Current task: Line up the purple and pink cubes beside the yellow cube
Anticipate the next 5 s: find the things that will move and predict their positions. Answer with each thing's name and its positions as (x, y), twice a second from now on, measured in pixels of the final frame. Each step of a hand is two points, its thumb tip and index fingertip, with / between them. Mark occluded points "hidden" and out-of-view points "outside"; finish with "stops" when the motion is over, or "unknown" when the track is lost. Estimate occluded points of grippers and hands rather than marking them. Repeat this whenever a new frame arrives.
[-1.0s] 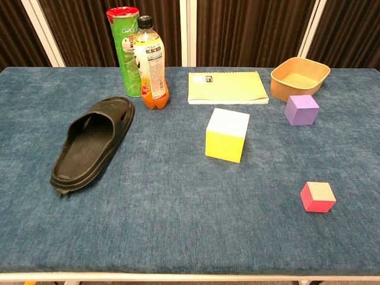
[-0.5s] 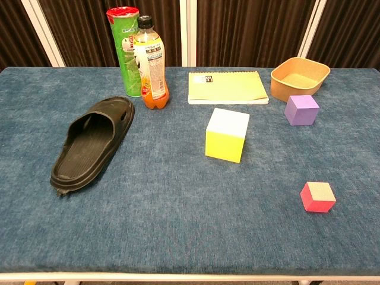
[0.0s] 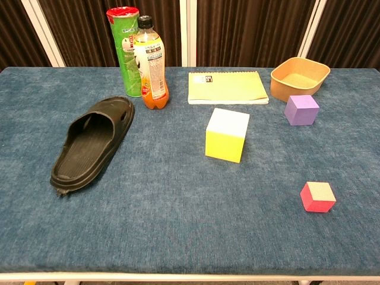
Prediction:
purple cube: (302, 110) (302, 110) (302, 110) (295, 112) (280, 117) (270, 139) (252, 134) (248, 137) stops
yellow cube: (227, 135) (227, 135) (227, 135) (227, 135) (227, 135) (227, 135) (220, 133) stops
silver and black robot hand: outside (354, 105)/(334, 55) (316, 116)/(296, 84) (304, 121)/(288, 97) (288, 125)/(273, 101) (278, 147)/(264, 122) (258, 142)/(243, 117) (253, 145)/(240, 120) (251, 144)/(237, 119) (263, 134)/(244, 101) (323, 164)/(298, 131)

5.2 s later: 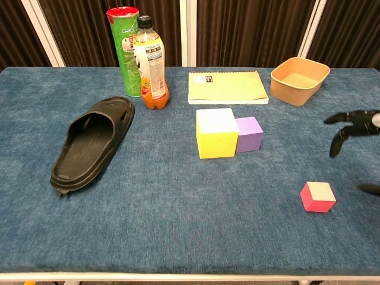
pink cube: (318, 197) (318, 197) (318, 197) (312, 162) (292, 127) (273, 129) (269, 131) (268, 132) (268, 133) (265, 134) (262, 135)
silver and black robot hand: (359, 187)/(332, 156) (343, 206)/(320, 176) (328, 209)/(310, 182) (319, 171)/(305, 148) (298, 134)/(285, 115) (279, 134)/(267, 117) (275, 137)/(262, 120) (286, 129)/(269, 108) (287, 124)/(268, 101) (275, 129)/(256, 107) (287, 123)/(267, 98)

